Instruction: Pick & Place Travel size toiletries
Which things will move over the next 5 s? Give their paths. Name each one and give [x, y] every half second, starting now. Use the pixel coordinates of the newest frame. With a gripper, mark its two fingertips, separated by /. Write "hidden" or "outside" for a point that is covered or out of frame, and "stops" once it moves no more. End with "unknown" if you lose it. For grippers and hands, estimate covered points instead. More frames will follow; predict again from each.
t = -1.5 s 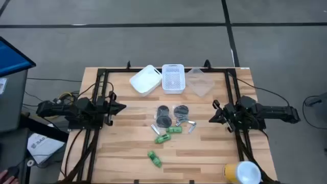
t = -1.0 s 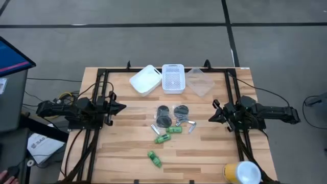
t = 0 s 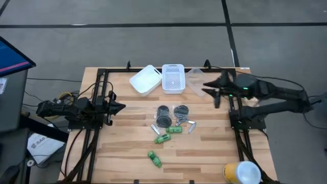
black round item in clear wrapper: [181, 111] [181, 111] [181, 111] [181, 111] [180, 112] [179, 112] [179, 95] [191, 68] [194, 76] [196, 82] [196, 83]
robot's right gripper: [201, 89]/[203, 85] [186, 102]/[193, 96] [184, 107]/[191, 101] [184, 110]/[190, 105] [184, 109]/[185, 109] [185, 108]/[185, 108] [187, 91]/[187, 91] [199, 69]/[199, 69] [202, 76]/[202, 76] [202, 79]/[203, 79] [189, 75]/[195, 72]

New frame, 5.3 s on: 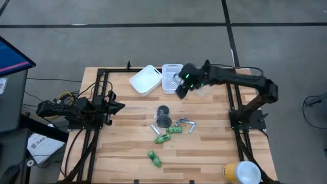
black round item in clear wrapper: [164, 122] [164, 122] [164, 122] [164, 122] [164, 122] [164, 119] [166, 103] [167, 87] [182, 75] [197, 67] [195, 80]
robot's right gripper: [176, 92]/[181, 87] [168, 118]/[171, 111] [168, 119]/[172, 113] [166, 122]/[170, 116] [168, 121]/[168, 120] [168, 119]/[168, 119] [167, 111]/[167, 111] [172, 88]/[172, 88] [192, 71]/[192, 71] [203, 69]/[203, 69] [202, 76]/[202, 76]

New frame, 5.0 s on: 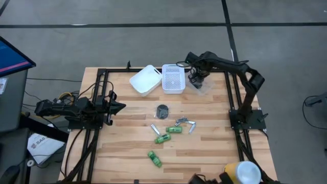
black round item in clear wrapper: [162, 111] [162, 111] [162, 111] [162, 111] [162, 111] [162, 111] [162, 111] [162, 111] [163, 112] [163, 109] [163, 105]
robot's right gripper: [202, 76]/[202, 76] [201, 78]/[202, 77] [188, 77]/[194, 73] [172, 95]/[177, 89] [162, 117]/[164, 109] [155, 118]/[157, 110] [153, 117]/[155, 109] [154, 117]/[156, 106] [156, 116]/[158, 106] [158, 116]/[160, 107] [160, 112]/[160, 112]

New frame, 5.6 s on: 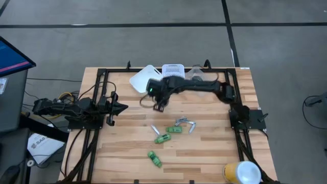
black round item in clear wrapper: [163, 100] [180, 72] [193, 66] [195, 75] [196, 80] stops
robot's right gripper: [158, 99]/[158, 99] [178, 73]/[178, 73] [190, 66]/[190, 66] [192, 76]/[192, 76] [191, 78]/[192, 77] [187, 78]/[192, 73] [189, 107]/[191, 100] [190, 122]/[191, 114] [188, 123]/[190, 116] stops

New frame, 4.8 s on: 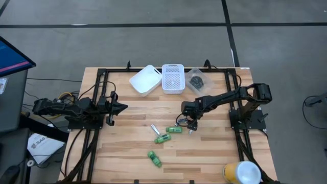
silver nail clipper: [192, 127] [192, 127] [192, 127] [193, 126] [195, 126] [195, 121] [186, 106] [176, 90] [172, 84] stops
robot's right gripper: [189, 124]/[190, 117] [189, 125]/[191, 118] [190, 123]/[192, 118] [192, 121]/[193, 120] [196, 121]/[196, 120] [194, 116]/[194, 116] [173, 86]/[174, 85] [172, 77]/[172, 76] [172, 80]/[172, 79] [175, 88]/[178, 81] [187, 115]/[187, 108]

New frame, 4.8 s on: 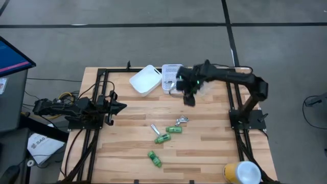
silver nail clipper: [182, 120] [182, 120] [182, 120] [184, 120] [188, 121] [179, 100] [172, 80] [173, 80] stops
robot's right gripper: [184, 103]/[185, 96] [185, 123]/[184, 116] [185, 125]/[185, 118] [185, 121]/[185, 118] [186, 120]/[186, 118] [174, 96]/[175, 95] [171, 76]/[172, 75] [173, 79]/[174, 78] [172, 82]/[174, 77] [178, 97]/[178, 91] [183, 120]/[180, 112]

